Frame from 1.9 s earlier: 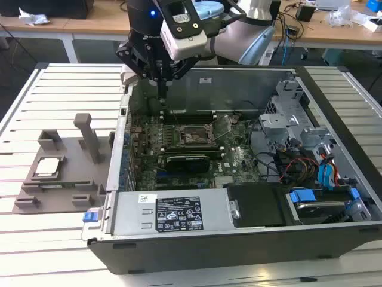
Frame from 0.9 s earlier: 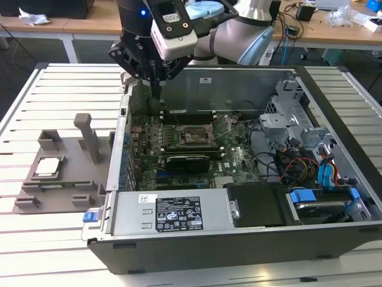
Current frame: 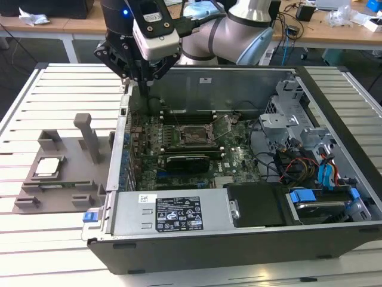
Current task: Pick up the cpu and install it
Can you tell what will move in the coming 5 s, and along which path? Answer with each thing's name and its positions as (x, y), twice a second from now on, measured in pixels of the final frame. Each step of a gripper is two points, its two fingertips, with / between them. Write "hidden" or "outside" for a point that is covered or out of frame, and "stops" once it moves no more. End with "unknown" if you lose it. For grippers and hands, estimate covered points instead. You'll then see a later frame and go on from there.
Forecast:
gripper: (147, 98)/(146, 98) (134, 98)/(133, 98) (124, 98)/(124, 98) (115, 98)/(115, 98) (108, 98)/(107, 98) (96, 98)/(96, 98) (85, 98)/(85, 98) (76, 98)/(75, 98) (66, 99)/(66, 98) (59, 99)/(59, 99) (49, 99)/(48, 99)

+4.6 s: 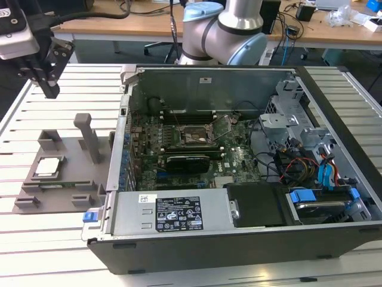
gripper: (57, 99)/(57, 99) (47, 99)/(47, 99) (40, 99)/(40, 99) (29, 99)/(28, 99) (17, 99)/(17, 99) (6, 99)/(6, 99) (4, 99)/(3, 99) (3, 99)/(3, 99) (3, 99)/(3, 99) (3, 99)/(2, 99) (6, 99)/outside

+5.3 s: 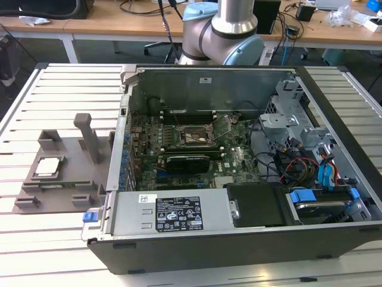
gripper: (10, 99)/outside (17, 98)/outside (18, 99)/outside (18, 99)/outside (18, 100)/outside (19, 102)/outside (20, 104)/outside (22, 106)/outside (23, 107)/outside (24, 109)/outside (25, 111)/outside

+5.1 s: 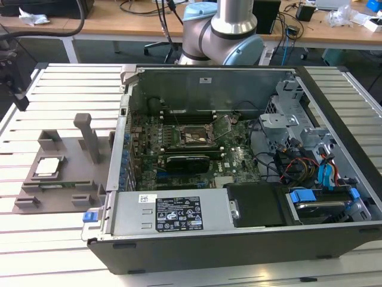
gripper: (25, 111)/outside (26, 113)/outside (27, 114)/outside (28, 116)/outside (29, 117)/outside (30, 120)/outside (32, 123)/outside (33, 126)/(1, 127) (35, 130)/(3, 130) (37, 133)/(6, 133) (38, 134)/(7, 135)

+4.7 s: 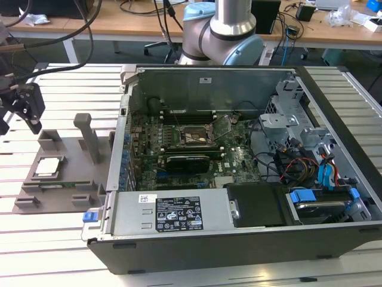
gripper: (38, 134)/(6, 134) (38, 134)/(7, 135) (38, 135)/(7, 135) (39, 136)/(8, 136) (40, 137)/(8, 137) (40, 138)/(10, 139) (41, 139)/(11, 140) (42, 141)/(12, 141) (43, 142)/(12, 142) stops

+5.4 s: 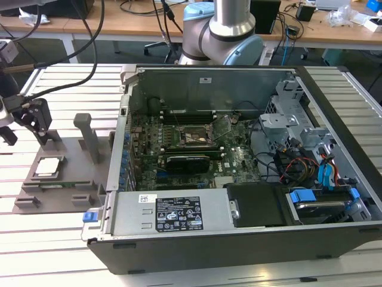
gripper: (44, 144)/(14, 145) (45, 145)/(15, 146) (45, 146)/(16, 147) (46, 147)/(16, 147) (46, 148)/(17, 148) (47, 148)/(18, 149) (47, 150)/(18, 150) (49, 152)/(20, 153) (51, 154)/(23, 155) (54, 157)/(26, 158) (55, 160)/(28, 161)

